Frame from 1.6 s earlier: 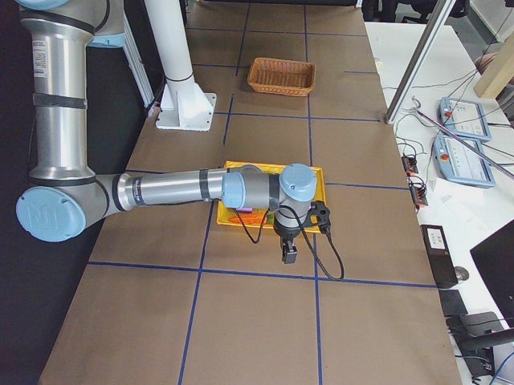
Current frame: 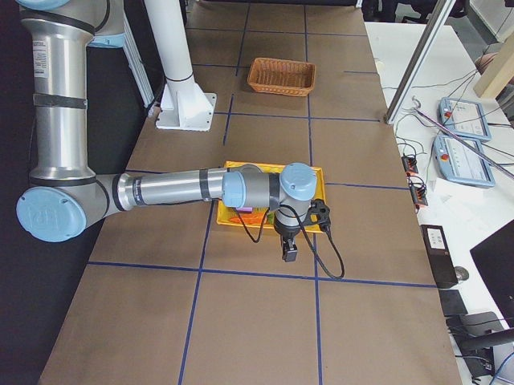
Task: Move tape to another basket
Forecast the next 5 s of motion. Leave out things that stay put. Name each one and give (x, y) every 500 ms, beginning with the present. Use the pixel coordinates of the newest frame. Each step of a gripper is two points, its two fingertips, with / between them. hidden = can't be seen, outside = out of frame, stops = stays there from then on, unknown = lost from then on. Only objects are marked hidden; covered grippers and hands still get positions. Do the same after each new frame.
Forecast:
yellow tape roll: hidden hidden hidden (291, 208) (291, 208) (291, 208) (291, 208) (291, 187) (292, 160) (293, 133) hidden
robot's left gripper: outside outside outside outside outside outside outside outside outside outside/(302, 1) (286, 18)/(287, 15)
robot's right gripper: (280, 228)/(286, 254) (281, 220)/(287, 246) (292, 196)/(300, 220) (299, 183)/(306, 203) (298, 194)/(304, 212) (293, 201)/(299, 219) (292, 209)/(297, 223) (293, 213)/(295, 217) (296, 179)/(296, 184) (290, 140)/(290, 144) (275, 106)/(275, 110)

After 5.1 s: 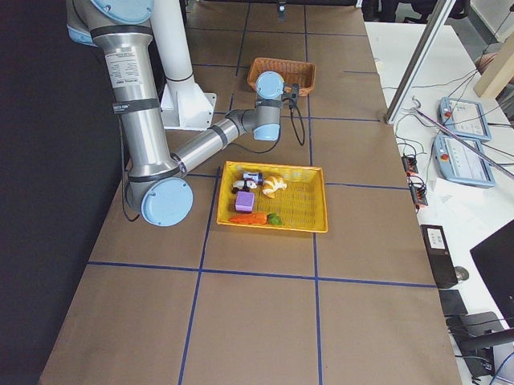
yellow tape roll: hidden hidden (238, 38) (234, 30) (233, 27) (234, 26) (235, 24) (238, 25) (241, 26) (247, 29) (261, 44)
robot's left gripper: (283, 21)/(284, 18) (269, 26)/(272, 14) (253, 25)/(257, 5) (244, 24)/(248, 2) (241, 23)/(245, 0) (238, 24)/(242, 1) (236, 24)/(241, 2) (237, 18)/(238, 12) (238, 15)/(238, 14) (249, 23)/(249, 22) (265, 55)/(265, 54)
robot's right gripper: (271, 100)/(271, 104) (250, 69)/(249, 74) (237, 50)/(236, 54) (232, 42)/(231, 46) (232, 37)/(231, 42) (232, 37)/(231, 42) (233, 35)/(232, 39) (234, 35)/(233, 39) (235, 31)/(232, 52) (243, 55)/(240, 77) (265, 99)/(260, 122)

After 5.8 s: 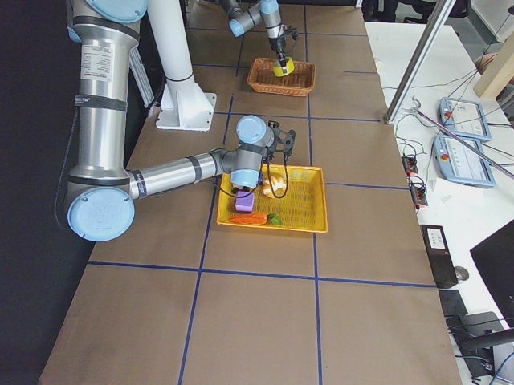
yellow tape roll: (284, 67) (284, 69) (284, 70) (282, 73) (279, 75) stops
robot's left gripper: (286, 74)/(286, 74) (288, 77)/(288, 77) (287, 77)/(287, 77) (281, 79)/(281, 79) (279, 81)/(279, 81) (279, 75)/(281, 81) (289, 45)/(291, 52) (297, 6)/(295, 13) outside outside outside
robot's right gripper: (278, 135)/(273, 157) (278, 135)/(273, 157) (278, 135)/(273, 157) (278, 135)/(274, 157) (278, 136)/(274, 157) (279, 136)/(274, 158) (287, 146)/(281, 169) (298, 174)/(295, 199) (282, 219)/(283, 247) (267, 226)/(269, 256) (264, 229)/(265, 258)

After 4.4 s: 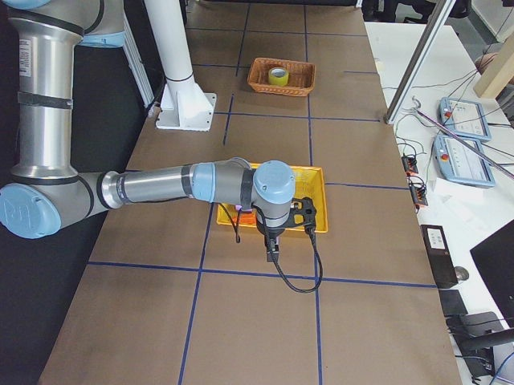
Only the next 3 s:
robot's right gripper: (269, 226)/(271, 255) (264, 228)/(266, 258) (262, 232)/(263, 262) (261, 236)/(261, 265) (263, 240)/(264, 269) (263, 246)/(264, 275) (267, 240)/(269, 268)

